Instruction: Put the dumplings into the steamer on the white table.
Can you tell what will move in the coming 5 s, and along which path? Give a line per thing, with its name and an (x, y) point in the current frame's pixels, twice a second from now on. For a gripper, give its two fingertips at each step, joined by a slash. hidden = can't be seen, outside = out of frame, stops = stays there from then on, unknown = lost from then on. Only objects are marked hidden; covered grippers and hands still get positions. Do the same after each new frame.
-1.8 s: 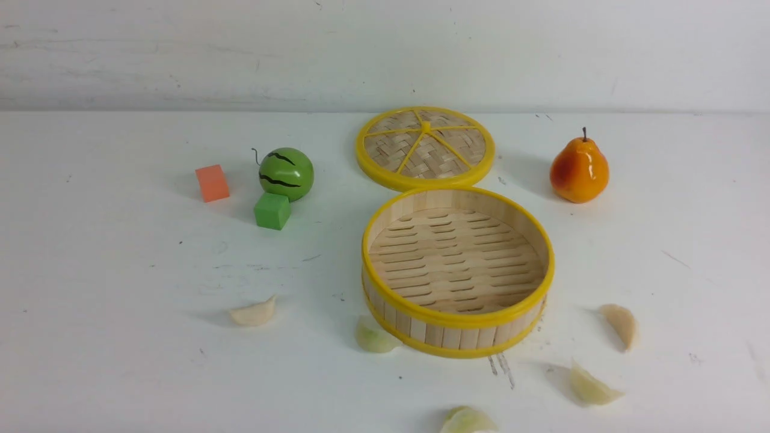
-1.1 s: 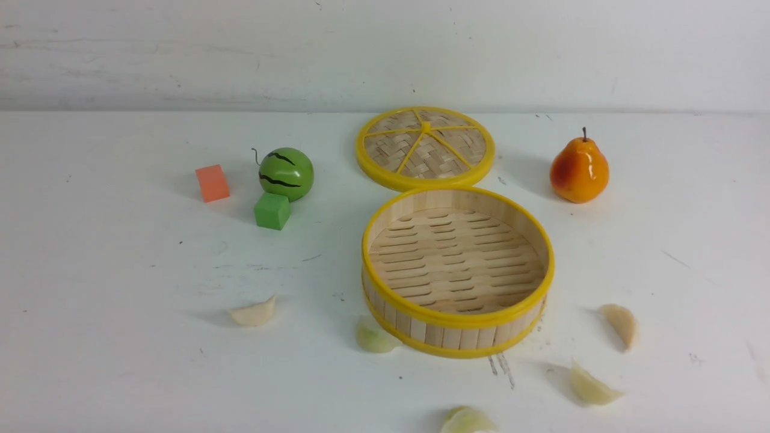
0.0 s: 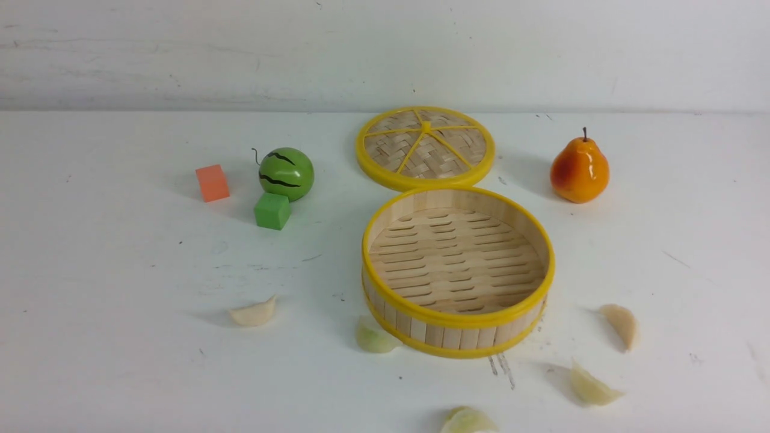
white dumpling: (254, 314) (254, 314) (254, 314) (254, 314) (254, 314) (254, 314) (253, 314) (251, 309) (249, 295) (353, 248) (486, 231)
robot's left gripper: outside outside/(44, 424) (11, 390)/(1, 368) (22, 340)/(22, 340) (162, 346)/(162, 346) (251, 319)/(300, 323) (218, 287)/(271, 300) (251, 298)/(282, 316) (244, 305)/(261, 311) (402, 203)/(422, 208) (490, 221)/(509, 220)
robot's right gripper: outside outside outside outside (667, 421)/(668, 420) (663, 407)/(664, 406) (664, 410)/(667, 408) (663, 404)/(666, 402) (662, 402)/(666, 399) (701, 362)/(707, 358) outside

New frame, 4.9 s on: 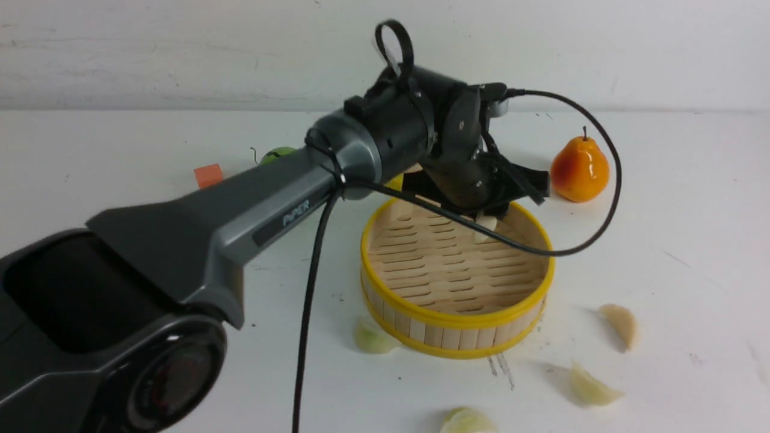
white dumpling: (485, 227) (490, 248) (494, 250) stops
pale green dumpling: (375, 338) (375, 338) (375, 338) (375, 338) (375, 338) (375, 338) (360, 369) (360, 369) (360, 369) (373, 309) (455, 214)
robot's left gripper: (485, 209)/(505, 209) (482, 232)/(515, 231) (420, 139)/(480, 155) (314, 260)/(373, 286) (302, 309)/(354, 304) (326, 329)/(373, 319) (318, 358)/(353, 355) (312, 369)/(350, 377) (345, 346)/(385, 358) (355, 336)/(375, 343) (456, 210)/(476, 213)

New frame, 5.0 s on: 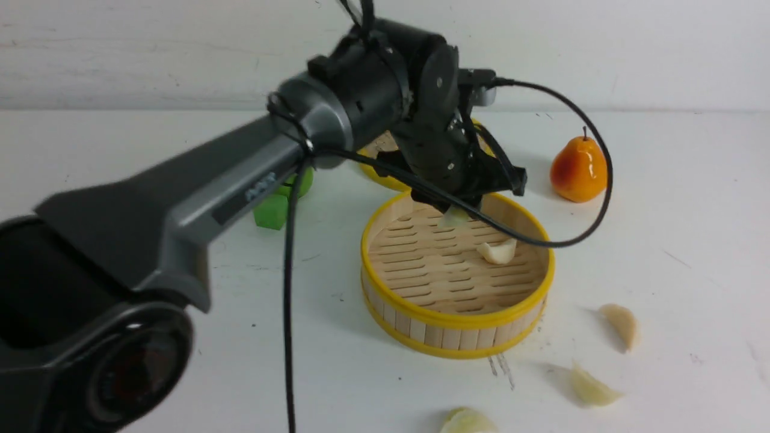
pale green dumpling: (455, 214) (450, 248) stops
pale green dumpling: (468, 423) (468, 423) (468, 423) (468, 423) (468, 423) (462, 427) (413, 244) (419, 253) stops
robot's left gripper: (456, 210)/(476, 213) (443, 230)/(476, 236) (404, 47)/(435, 54) (226, 225)/(226, 225) outside outside outside outside outside outside outside
robot's right gripper: outside outside (709, 339)/(709, 339) (542, 401)/(542, 400) outside/(459, 371) outside/(466, 411) (414, 242)/(429, 229) (407, 261)/(426, 252) (419, 217)/(467, 190) (583, 354)/(619, 331) (560, 394)/(590, 372)

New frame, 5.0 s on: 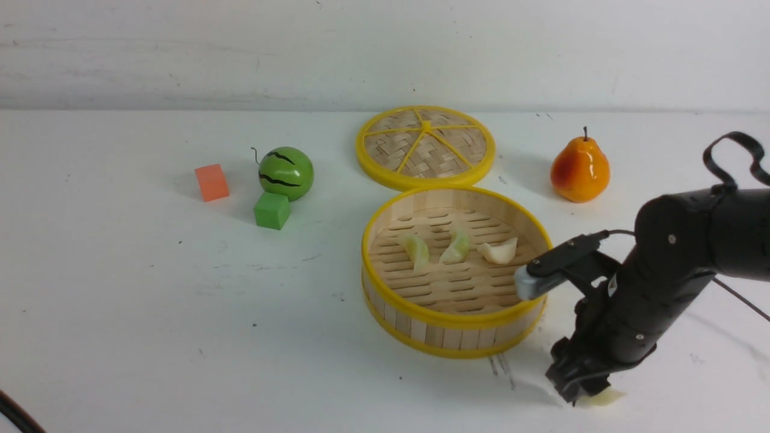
pale green dumpling: (594, 390) (571, 308) (535, 285) (495, 283) (456, 281) (445, 280) stops
white dumpling: hidden (621, 325) (621, 325) (621, 325) (621, 325) (622, 328) (596, 265) (538, 261) (481, 284) stops
robot's left gripper: outside outside outside outside outside outside outside outside outside outside (53, 400)/(63, 405)
robot's right gripper: (561, 392)/(591, 370) (570, 346)/(586, 335) (429, 265)/(443, 256) (418, 286)/(457, 268) (579, 244)/(626, 227) (599, 322)/(639, 313) (610, 303)/(629, 297) (477, 260)/(494, 252) (467, 284)/(503, 269) (548, 230)/(549, 229) (749, 239)/(750, 239)

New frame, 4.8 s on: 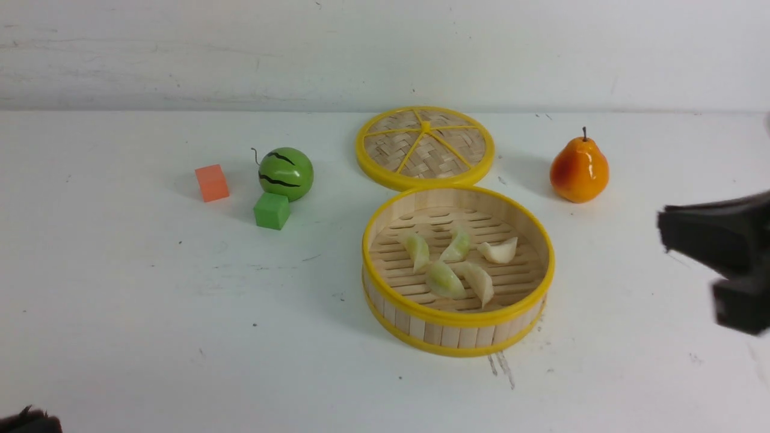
robot's left gripper: outside (54, 394)/(65, 400) (53, 394)/(66, 401) (53, 394)/(66, 402) (52, 394)/(66, 402) (52, 398)/(68, 407) (51, 398)/(69, 408) (52, 398)/(71, 409) (33, 312)/(33, 312) outside outside
robot's right gripper: (657, 225)/(657, 225) outside outside outside outside outside stops

